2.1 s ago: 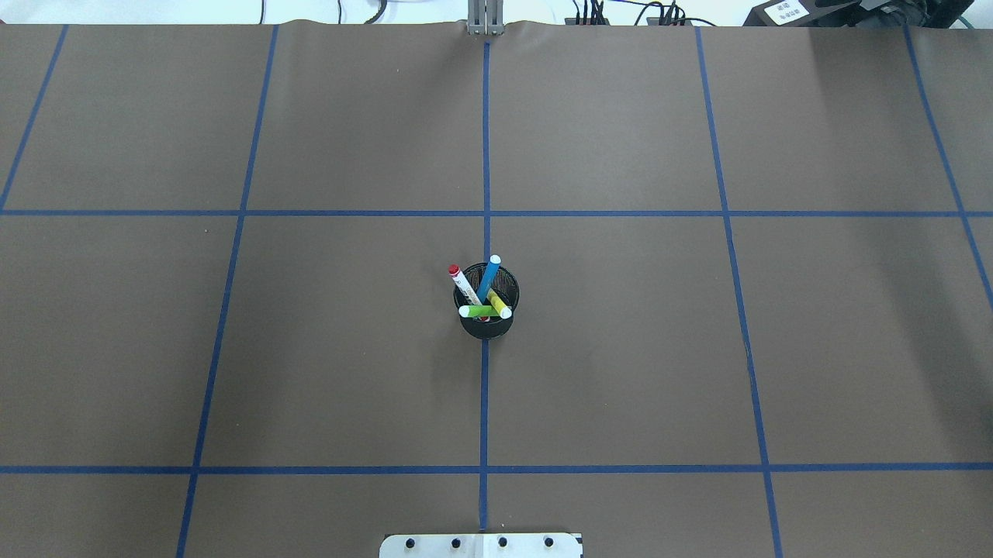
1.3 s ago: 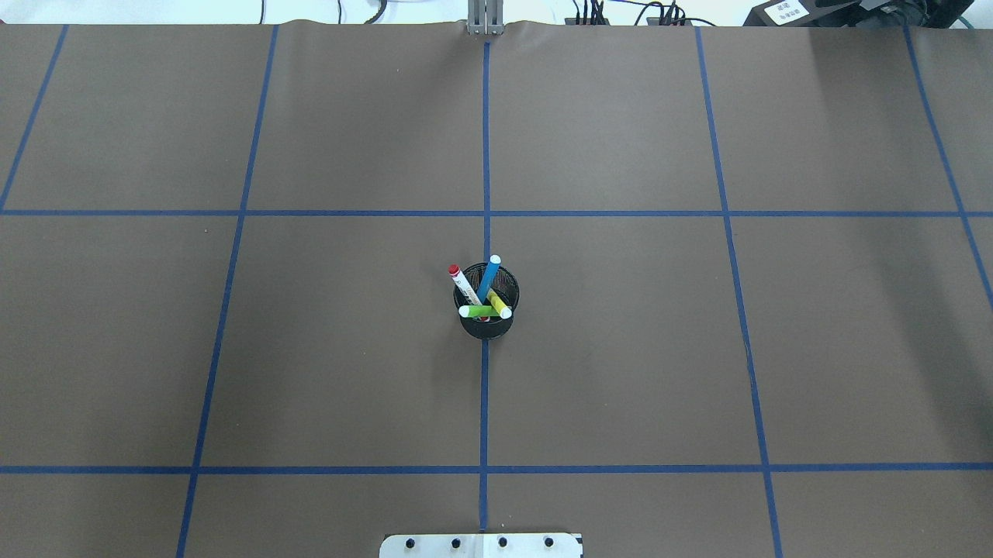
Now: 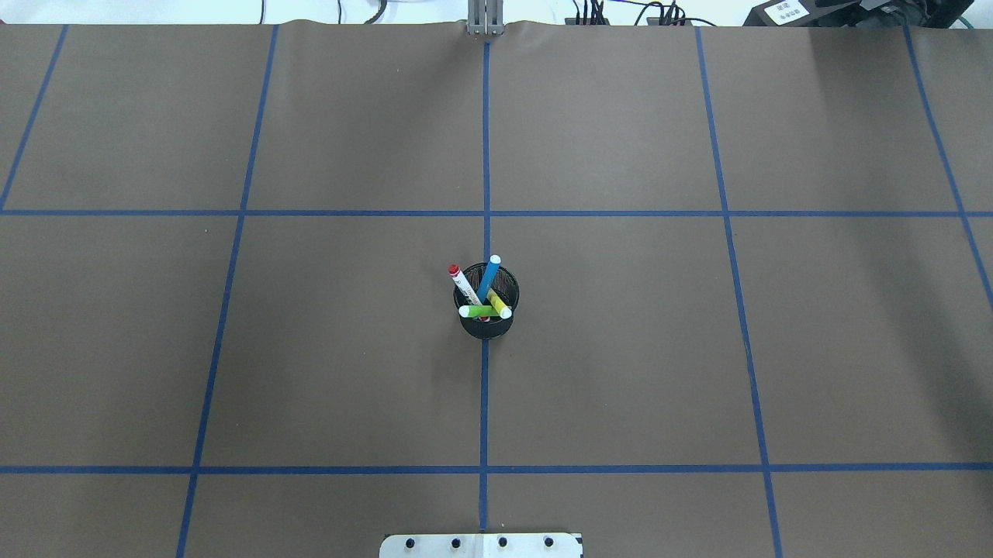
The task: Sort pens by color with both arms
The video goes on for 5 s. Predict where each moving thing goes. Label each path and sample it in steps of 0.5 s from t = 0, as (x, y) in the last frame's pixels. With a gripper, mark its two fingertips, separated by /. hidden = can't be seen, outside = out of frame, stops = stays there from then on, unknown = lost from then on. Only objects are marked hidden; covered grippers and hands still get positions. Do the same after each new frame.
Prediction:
robot's left gripper: outside outside outside outside/(38, 89) (119, 118)/(180, 123) (179, 151)/(240, 157) (179, 154)/(239, 163) (178, 155)/(236, 165) (178, 156)/(237, 166) (173, 156)/(232, 166) (169, 156)/(228, 167)
robot's right gripper: outside outside (967, 145)/outside (851, 145)/(913, 155) (748, 143)/(813, 159) (636, 168)/(701, 187) (542, 196)/(607, 211) (483, 207)/(548, 222) (474, 232)/(524, 241) (481, 253)/(524, 256) (486, 252)/(520, 253)

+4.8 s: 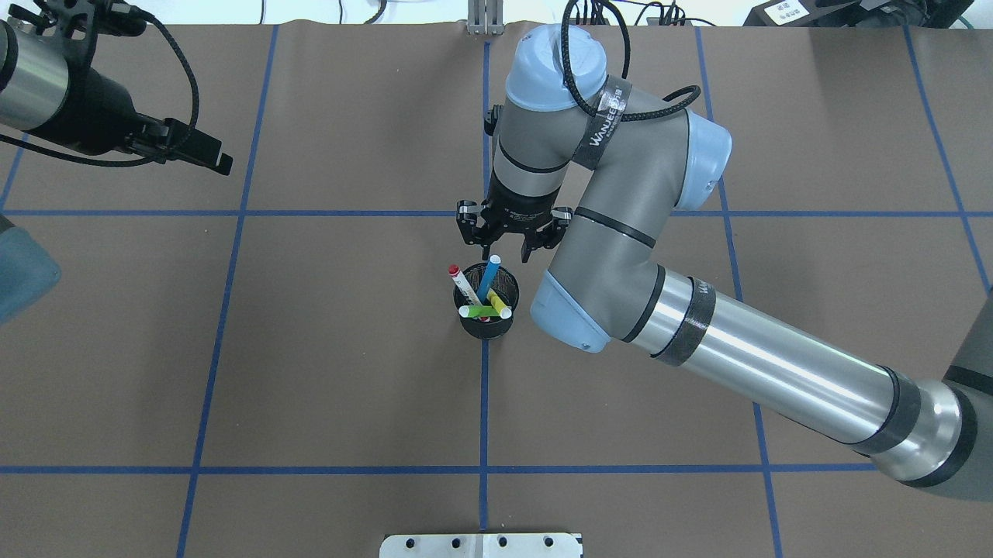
blue pen: (487, 287) (487, 287) (487, 287) (487, 287) (485, 286) (483, 285) (478, 280) (476, 260) (515, 182) (583, 113) (602, 107)
robot's right gripper: (485, 254)/(524, 256) (480, 248)/(513, 250) (480, 254)/(512, 255) (479, 264)/(507, 265) (482, 268)/(502, 268) (481, 267)/(495, 267) (474, 264)/(487, 264) (475, 236)/(489, 236) (513, 159)/(527, 160) (583, 95)/(596, 95) (624, 63)/(636, 64)

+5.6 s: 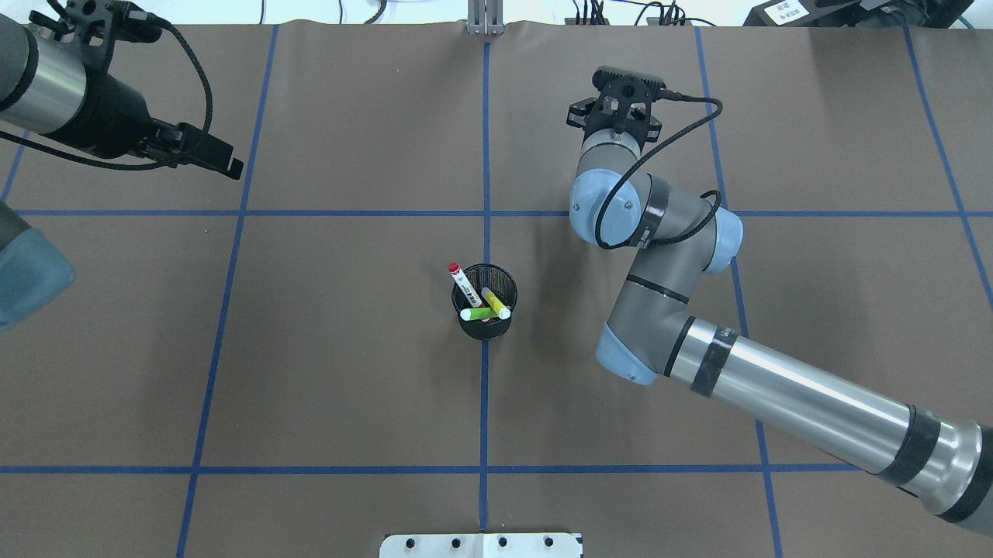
blue pen: (605, 124) (600, 144) stops
robot's left gripper: (181, 161)/(239, 172) (184, 159)/(242, 170) (185, 160)/(243, 171) (192, 164)/(250, 174) (219, 165)/(278, 173) (284, 185)/(349, 191) (363, 201)/(427, 208) (410, 251)/(472, 259) (438, 283)/(480, 289) (445, 283)/(473, 287) (439, 269)/(468, 274)
robot's right gripper: (612, 98)/(623, 100) (596, 147)/(608, 149) (581, 152)/(603, 156) (566, 132)/(612, 143) (604, 109)/(659, 122) (690, 77)/(751, 86) (799, 66)/(862, 64) (880, 77)/(941, 61) (886, 82)/(947, 64) stops

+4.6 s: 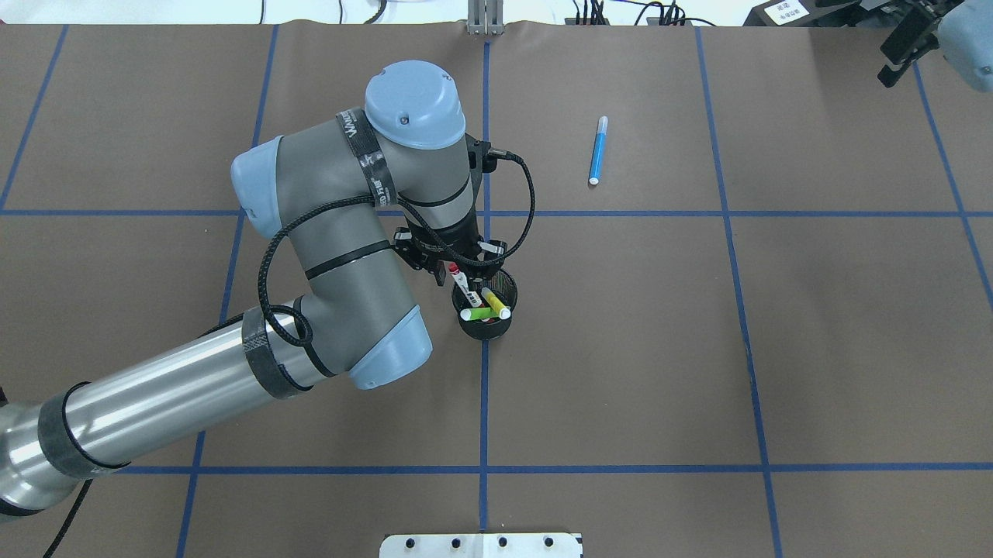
red and white marker: (472, 295) (472, 295) (472, 295) (472, 295) (472, 295) (473, 293) (479, 291) (488, 279) (492, 233) (497, 187) (519, 144)
green pen: (479, 313) (479, 313) (479, 313) (479, 313) (479, 313) (480, 314) (488, 314) (499, 311) (492, 304) (486, 298) (486, 298)
robot's left gripper: (443, 280)/(472, 284) (439, 267)/(468, 272) (442, 268)/(470, 273) (444, 268)/(472, 273) (449, 270)/(469, 273) (455, 270)/(468, 272) (462, 268)/(475, 270) (471, 259)/(485, 262) (466, 221)/(480, 223) (468, 167)/(483, 169) (493, 118)/(507, 118)

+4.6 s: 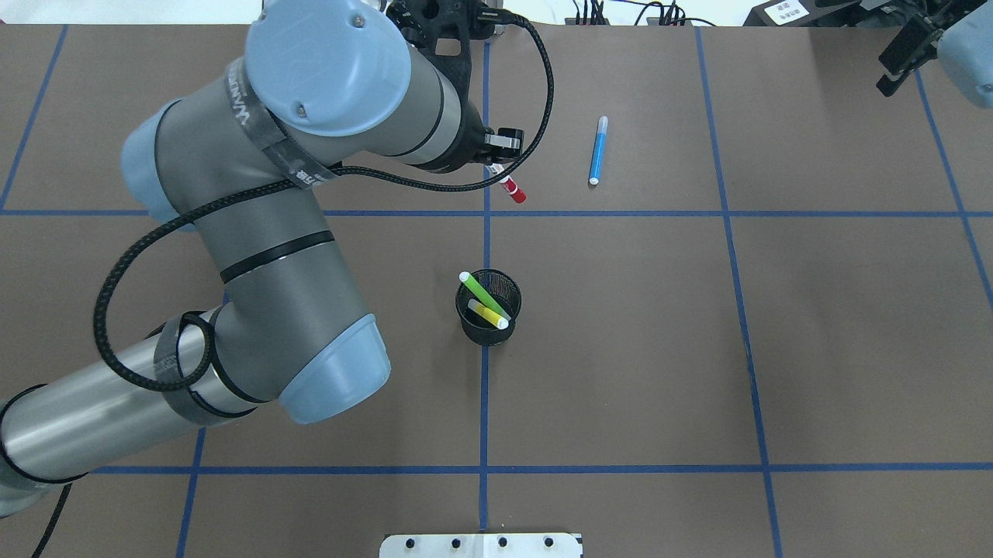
red and white marker: (503, 175) (524, 135) (540, 111) (545, 122) (552, 133) (557, 141) stops
robot's left gripper: (473, 154)/(488, 156) (498, 106)/(512, 106) (530, 87)/(542, 87) (542, 100)/(553, 100) (551, 102)/(562, 102) (549, 115)/(579, 115) (547, 119)/(604, 119) (560, 105)/(622, 110) (521, 73)/(591, 87) (361, 12)/(436, 43) (211, 9)/(276, 48)
robot's right gripper: (885, 92)/(947, 71) (886, 93)/(948, 72) (886, 93)/(948, 73) (885, 93)/(947, 74) (884, 93)/(947, 73) (885, 93)/(947, 74) (883, 91)/(945, 71) (870, 78)/(936, 65) (843, 67)/(913, 60) (746, 76)/(815, 81) (657, 105)/(726, 116)

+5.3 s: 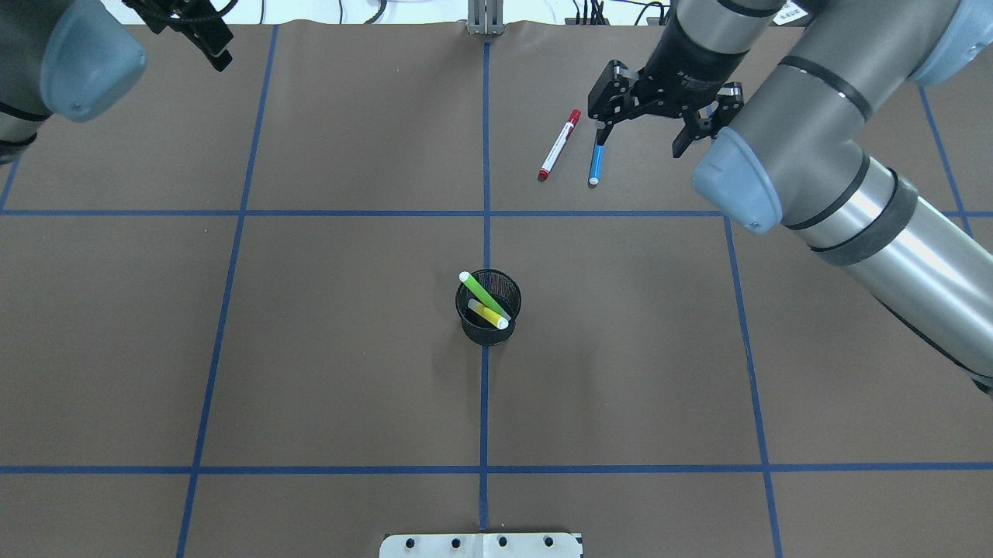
green pen: (486, 298) (486, 298) (486, 298) (486, 298) (486, 298) (486, 298) (486, 298) (486, 298) (486, 298) (486, 282) (489, 239)
robot's left gripper: (166, 31)/(225, 66) (133, 50)/(189, 86) (114, 43)/(171, 77) (99, 30)/(156, 63) stops
robot's right gripper: (601, 141)/(670, 152) (518, 191)/(587, 206) (454, 224)/(516, 239) (429, 256)/(483, 269) (448, 270)/(482, 277) (453, 279)/(485, 285) (456, 275)/(480, 279) (459, 274)/(482, 277) (465, 274)/(476, 276) (469, 265)/(480, 266) (468, 212)/(480, 214)

